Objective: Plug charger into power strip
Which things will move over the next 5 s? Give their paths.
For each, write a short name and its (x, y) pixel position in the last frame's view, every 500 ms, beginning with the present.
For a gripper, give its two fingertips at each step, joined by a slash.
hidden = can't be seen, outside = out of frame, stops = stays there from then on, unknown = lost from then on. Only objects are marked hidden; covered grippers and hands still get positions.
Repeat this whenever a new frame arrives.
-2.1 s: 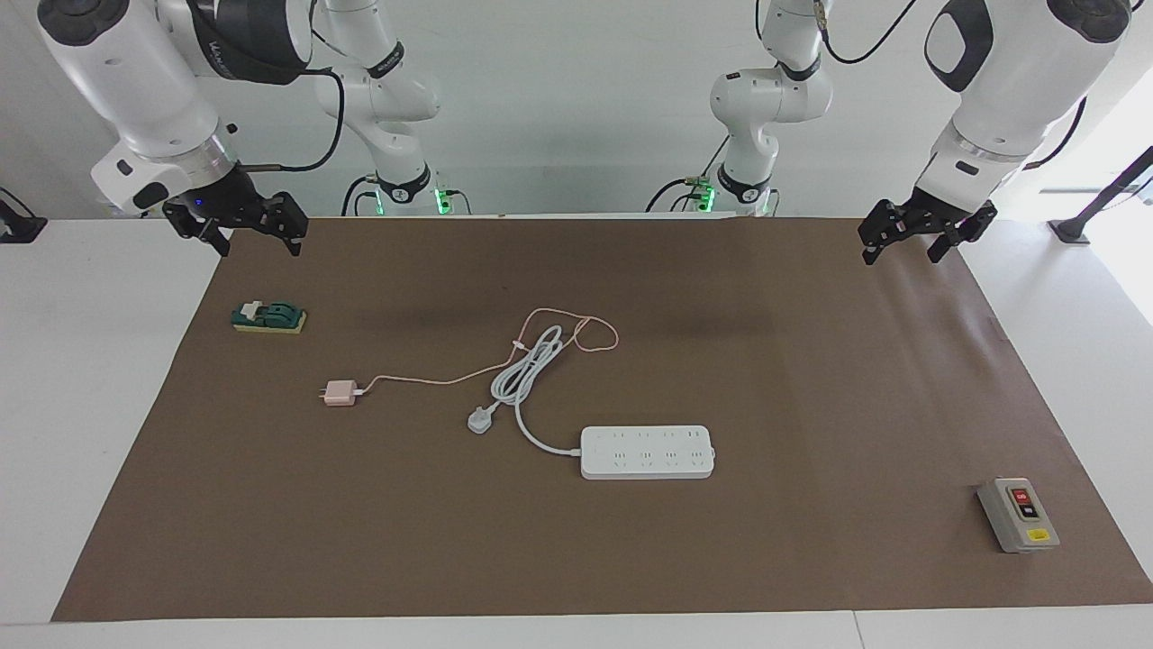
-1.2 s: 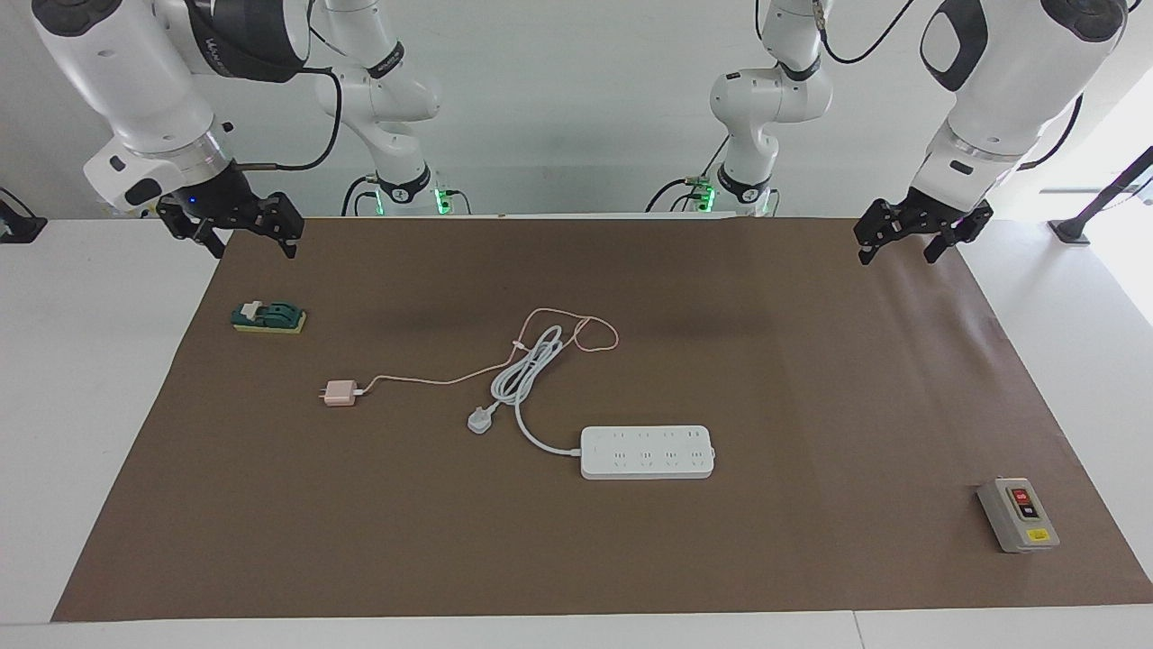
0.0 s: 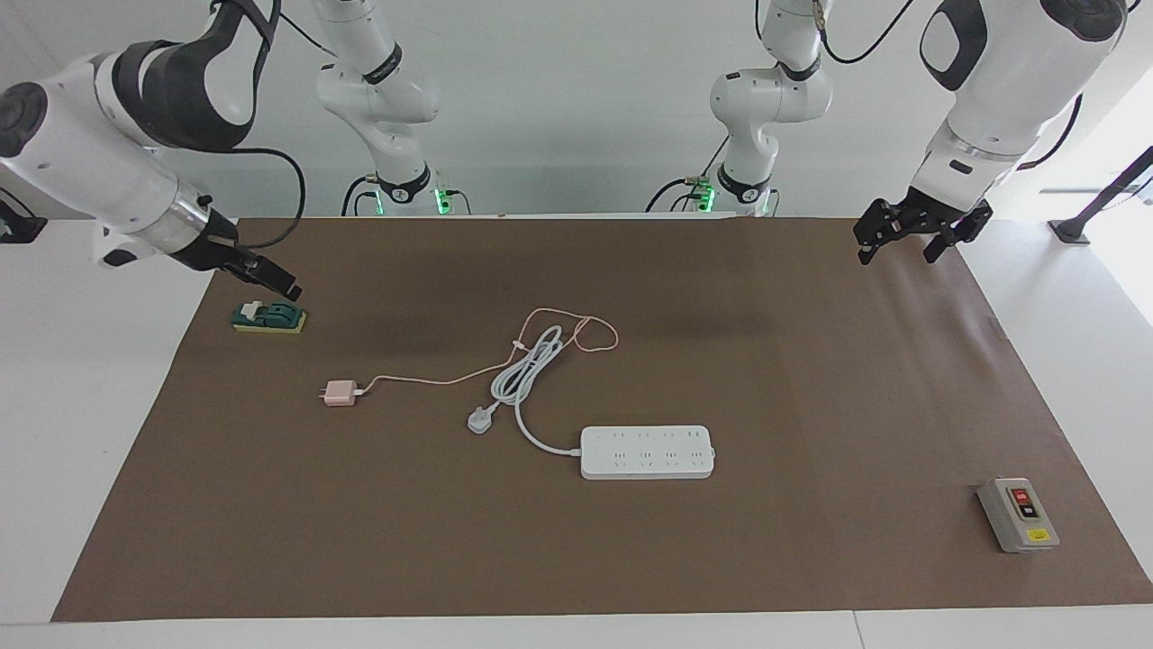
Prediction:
pink charger: (339, 393) (339, 393) (339, 393) (339, 393) (339, 393) (339, 393) (339, 393) (340, 391) (342, 387) (348, 392) (394, 390)
robot's left gripper: (867, 258)/(928, 256) (862, 253)/(924, 252) (864, 247)/(928, 246) (831, 255)/(895, 257) (821, 256)/(881, 262) (792, 267)/(839, 281) (776, 293)/(798, 312) (767, 319)/(770, 340) (749, 329)/(743, 357) (733, 336)/(721, 365) (713, 338)/(700, 364)
robot's right gripper: (251, 277)/(295, 294) (304, 323)/(317, 359) (314, 358)/(308, 400) (340, 360)/(332, 402) (346, 364)/(339, 403) (349, 369)/(340, 406) (349, 369)/(341, 406) (348, 371)/(340, 408) (348, 381)/(343, 401) (353, 391)/(348, 411) (393, 386)/(390, 409)

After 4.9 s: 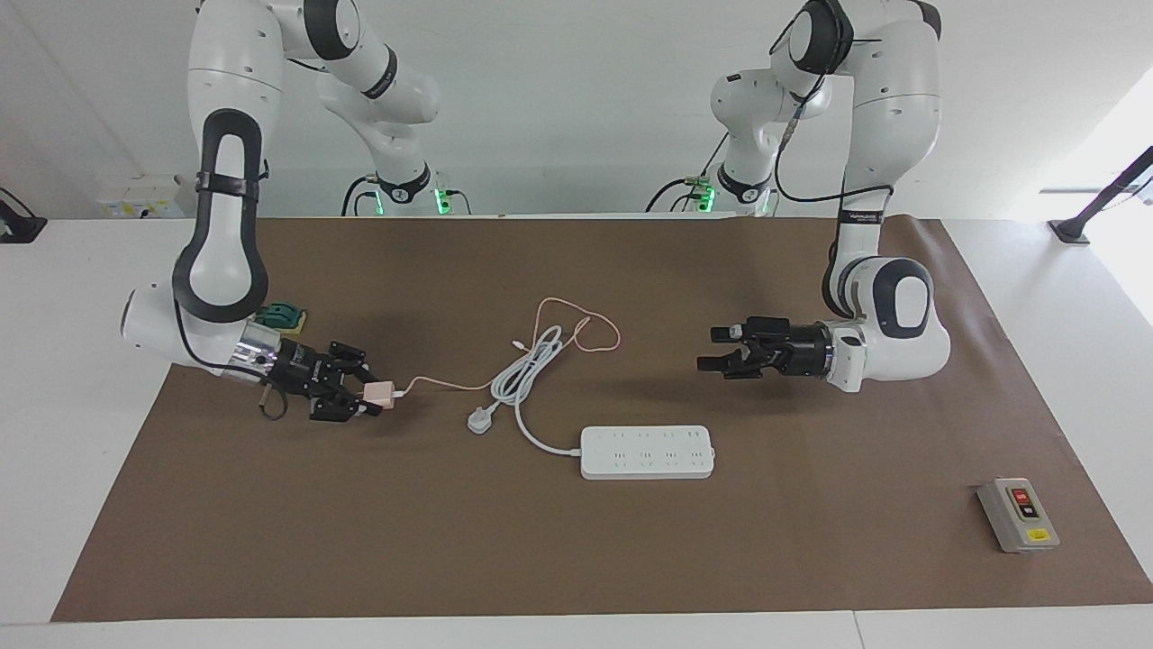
pink charger: (378, 395) (458, 373) (557, 362) (623, 333) (661, 319) (675, 336) (687, 354) stops
robot's left gripper: (716, 337)/(703, 364) (710, 338)/(697, 364) (713, 329)/(700, 358) (710, 330)/(698, 357) (707, 330)/(695, 359) (704, 326)/(693, 357) (698, 324)/(687, 356) (699, 326)/(688, 357) (701, 330)/(689, 361) (703, 335)/(691, 366) (692, 340)/(684, 363)
robot's right gripper: (384, 388)/(381, 411) (462, 368)/(463, 392) (561, 355)/(562, 380) (638, 321)/(643, 343) (656, 313)/(663, 335) (671, 330)/(677, 353) (680, 350)/(687, 373) stops

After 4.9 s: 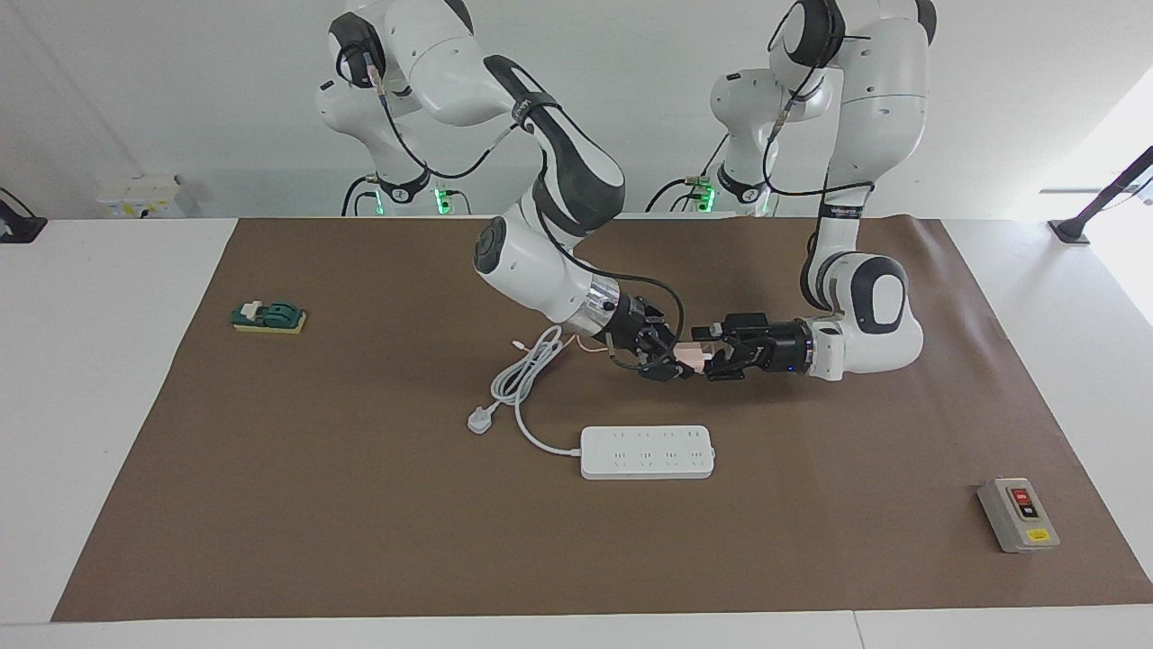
pink charger: (688, 355) (690, 357) (701, 359) (753, 356) (808, 338) (856, 323) (883, 322) (865, 325) (787, 358) (733, 402) (712, 424)
robot's left gripper: (697, 337)/(686, 366) (687, 349)/(683, 360) (691, 349)/(688, 362) (750, 348)/(754, 359) (799, 332)/(811, 338) (844, 312)/(859, 317) (876, 318)/(890, 315) (862, 320)/(875, 313) (784, 360)/(790, 346) (729, 417)/(726, 400) (716, 441)/(711, 425)
robot's right gripper: (682, 350)/(689, 373) (684, 349)/(690, 373) (680, 335)/(692, 377) (668, 340)/(679, 384) (621, 350)/(629, 398) (531, 356)/(531, 408) (467, 333)/(472, 383) (418, 325)/(430, 370) (365, 311)/(393, 342) (289, 298)/(344, 305) (237, 252)/(305, 246)

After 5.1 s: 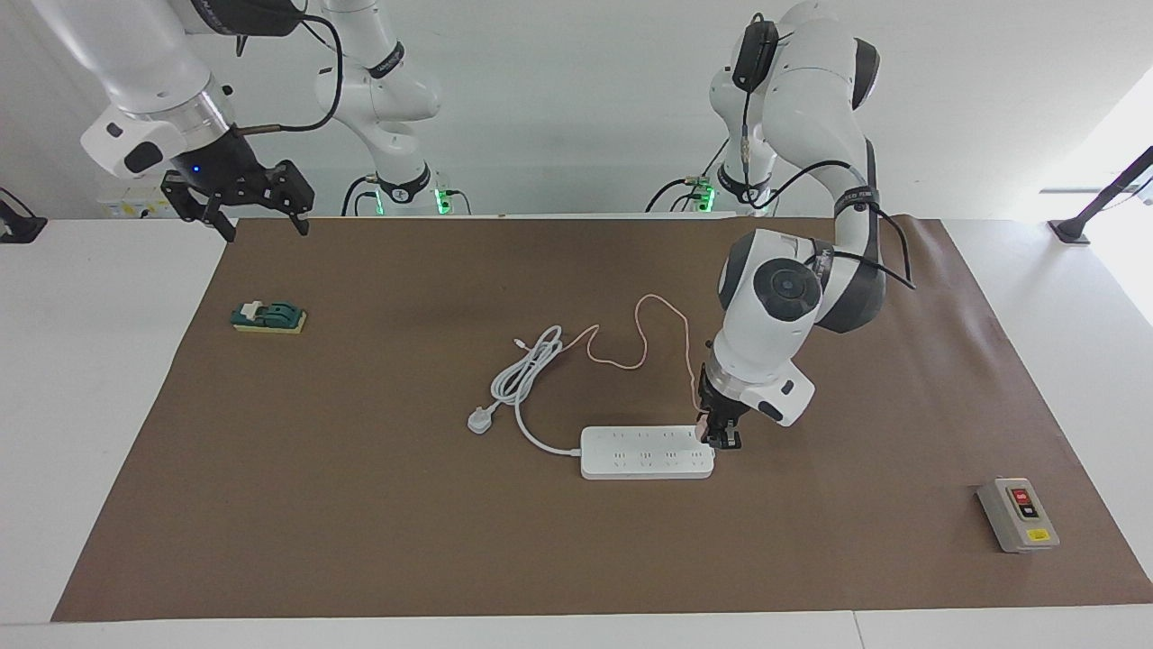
robot's left gripper: (711, 440)/(706, 423) (698, 434)/(695, 418) (693, 435)/(690, 419) (693, 434)/(691, 418) (696, 434)/(693, 418) (696, 437)/(693, 421) (696, 437)/(693, 421) (694, 440)/(691, 424) (699, 450)/(693, 422) (774, 447)/(753, 398) (884, 417)/(875, 367)

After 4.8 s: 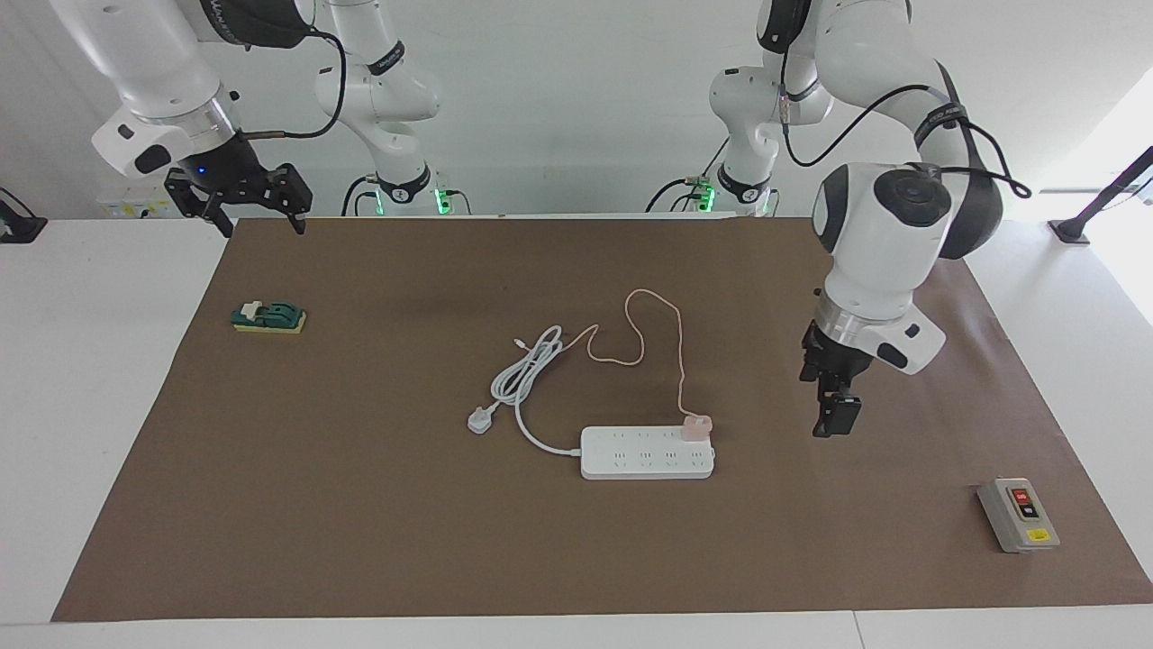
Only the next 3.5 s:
robot's left gripper: (824, 431)/(809, 381) (936, 395)/(940, 348) (967, 340)/(1004, 308) (938, 284)/(990, 263) (912, 285)/(964, 269) (895, 278)/(955, 272) (884, 275)/(941, 271) (872, 266)/(929, 261)

